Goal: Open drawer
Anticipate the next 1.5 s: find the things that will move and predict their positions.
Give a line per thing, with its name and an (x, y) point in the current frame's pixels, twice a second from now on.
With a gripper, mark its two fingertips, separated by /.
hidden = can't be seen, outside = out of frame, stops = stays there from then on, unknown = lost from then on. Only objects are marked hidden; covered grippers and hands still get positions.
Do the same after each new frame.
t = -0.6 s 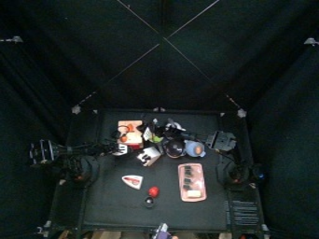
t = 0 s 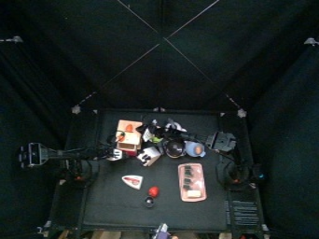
robot's left gripper: (126, 156)/(131, 157) (125, 162)/(130, 163) stops

